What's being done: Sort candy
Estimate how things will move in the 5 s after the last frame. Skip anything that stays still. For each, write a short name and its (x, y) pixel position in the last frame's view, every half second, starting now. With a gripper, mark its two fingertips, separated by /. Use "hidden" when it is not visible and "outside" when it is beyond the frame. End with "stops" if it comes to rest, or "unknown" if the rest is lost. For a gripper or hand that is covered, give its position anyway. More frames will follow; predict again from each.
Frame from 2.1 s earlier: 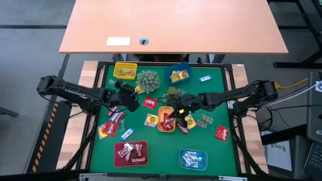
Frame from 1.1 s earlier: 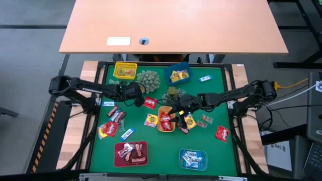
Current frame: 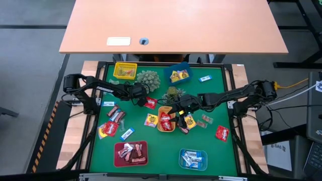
yellow Sour Patch packet: hidden hidden (157, 100) (164, 85) (169, 76) (171, 76) (173, 75) stops
robot's left gripper: (138, 92)/(139, 93) (140, 97)/(140, 97) (149, 105)/(149, 105) (167, 91)/(167, 91) (169, 73)/(169, 73) (171, 74)/(171, 74) (171, 75)/(172, 77) (179, 71)/(180, 72) (168, 79)/(169, 81) (170, 87)/(170, 89) (171, 90)/(171, 92)
robot's right gripper: (169, 121)/(168, 114) (169, 122)/(168, 115) (172, 121)/(171, 115) (169, 119)/(168, 112) (181, 114)/(180, 106) (191, 102)/(189, 94) (194, 102)/(193, 94) (197, 97)/(196, 89) (200, 80)/(202, 73) (205, 78)/(206, 72) (203, 81)/(204, 75)

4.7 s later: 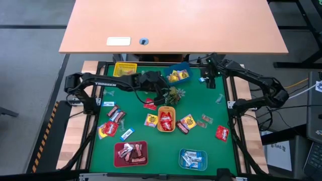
blue and white candy bar: (205, 78) (205, 78) (205, 79) (205, 79) (205, 80) (205, 81) (205, 81) (205, 81) (204, 83) (202, 85) (205, 100)
robot's left gripper: (171, 88)/(171, 90) (173, 89)/(173, 91) (173, 89)/(173, 91) (173, 89)/(173, 91) (173, 89)/(173, 91) (173, 89)/(173, 91) (173, 89)/(173, 91) (173, 89)/(173, 91) (163, 87)/(163, 90) (149, 92)/(150, 94) (149, 98)/(149, 100)
robot's right gripper: (204, 80)/(205, 74) (202, 81)/(203, 75) (204, 83)/(205, 78) (206, 87)/(206, 81) (204, 85)/(204, 80) (204, 87)/(204, 82) (204, 88)/(204, 84) (204, 88)/(204, 85) (204, 88)/(204, 86) (201, 91)/(201, 88) (201, 102)/(201, 100)

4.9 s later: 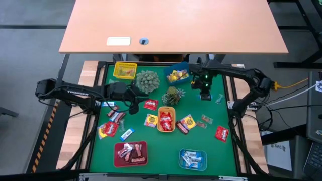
blue and white candy bar: (204, 95) (206, 121) (199, 140) (191, 158) stops
robot's left gripper: (149, 96)/(149, 99) (149, 105)/(149, 107) (149, 106)/(149, 108) (149, 106)/(149, 108) (149, 106)/(149, 108) (149, 106)/(149, 108) (149, 106)/(149, 108) (149, 104)/(149, 106) stops
robot's right gripper: (202, 99)/(202, 96) (203, 125)/(203, 122) (198, 155)/(197, 151) (195, 157)/(194, 153) (197, 159)/(196, 150) (215, 141)/(216, 133) (219, 138)/(219, 131) (220, 138)/(219, 133) (219, 140)/(219, 139) (204, 137)/(204, 137) (170, 125)/(170, 124)

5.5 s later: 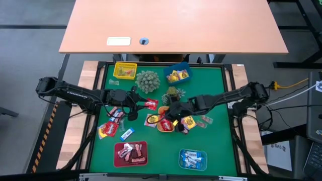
red Skittles packet: (150, 104) (150, 104) (150, 104) (151, 104) (152, 103) (152, 103) (153, 104) (155, 106) (162, 114) (165, 118) (167, 119)
robot's left gripper: (149, 102)/(149, 106) (147, 101)/(148, 105) (148, 100)/(149, 104) (147, 103)/(148, 106) (147, 105)/(148, 108) (147, 107)/(147, 108) (148, 107)/(148, 107) (150, 108)/(150, 108) (156, 117)/(156, 117) (161, 120)/(161, 120) (165, 117)/(165, 119)
robot's right gripper: (166, 118)/(166, 116) (166, 121)/(165, 114) (167, 121)/(165, 114) (168, 121)/(166, 114) (170, 121)/(168, 114) (184, 116)/(182, 109) (189, 116)/(188, 109) (189, 116)/(189, 110) stops

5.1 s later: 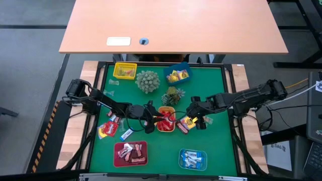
yellow Sour Patch packet: (188, 122) (188, 122) (188, 122) (188, 123) (187, 119) (186, 103) (185, 87) (183, 73) stops
robot's left gripper: (165, 117)/(165, 119) (165, 116)/(165, 120) (165, 116)/(165, 120) (165, 116)/(165, 120) (163, 114)/(163, 118) (157, 114)/(156, 118) (154, 113)/(154, 118) (154, 114)/(153, 118) (153, 114)/(153, 118) (149, 117)/(149, 120) (148, 120)/(149, 126)
robot's right gripper: (190, 119)/(189, 113) (189, 121)/(189, 115) (190, 120)/(189, 114) (189, 120)/(189, 118) (190, 119)/(190, 119) (192, 116)/(192, 116) (192, 96)/(192, 96) (187, 69)/(187, 68) (185, 69)/(187, 66) (186, 72)/(188, 68) (187, 73)/(189, 69)

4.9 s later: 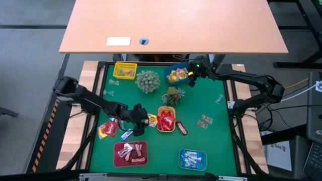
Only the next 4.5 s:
yellow Sour Patch packet: (151, 120) (151, 120) (151, 120) (150, 117) (156, 104) (163, 81) (172, 66) (178, 72) (180, 74) (181, 74)
robot's left gripper: (149, 120)/(149, 125) (148, 121)/(148, 127) (147, 124)/(148, 125) (144, 123)/(144, 123) (151, 117)/(151, 117) (163, 85)/(163, 85) (174, 72)/(174, 72) (173, 69)/(175, 71) (176, 75)/(177, 79) (169, 91)/(170, 95)
robot's right gripper: (187, 73)/(189, 69) (187, 74)/(189, 69) (187, 81)/(189, 77) (186, 101)/(186, 98) (187, 121)/(187, 116) (188, 124)/(188, 119) (188, 124)/(188, 119) (188, 124)/(188, 119) (188, 124)/(188, 119) (184, 128)/(188, 121)

